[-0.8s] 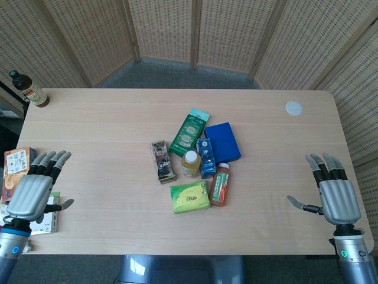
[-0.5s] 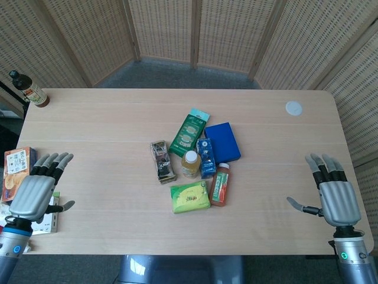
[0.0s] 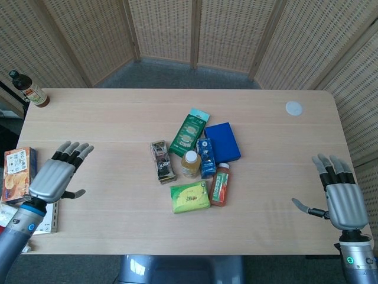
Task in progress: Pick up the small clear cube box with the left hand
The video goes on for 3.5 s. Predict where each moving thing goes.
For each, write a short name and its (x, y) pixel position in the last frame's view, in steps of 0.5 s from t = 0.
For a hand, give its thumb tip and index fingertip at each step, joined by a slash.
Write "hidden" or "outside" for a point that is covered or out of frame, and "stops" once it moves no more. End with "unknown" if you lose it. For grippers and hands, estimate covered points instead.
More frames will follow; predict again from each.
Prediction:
small clear box with dark contents: (163, 162) (163, 162) (163, 162) (164, 162) (164, 161) (162, 163) (158, 164) (150, 154)
left robot hand: (84, 191)/(93, 147) (118, 185)/(138, 150) (146, 183)/(168, 154) (157, 181)/(180, 154) (158, 183)/(175, 158) (156, 181)/(171, 159) (153, 180)/(168, 158) (144, 167)/(158, 147)
right robot hand: (292, 199)/(313, 157) (299, 200)/(322, 158) (311, 202)/(337, 160) (319, 204)/(348, 162) (321, 204)/(351, 163) (322, 205)/(351, 164) (321, 205)/(351, 163) (318, 204)/(348, 163)

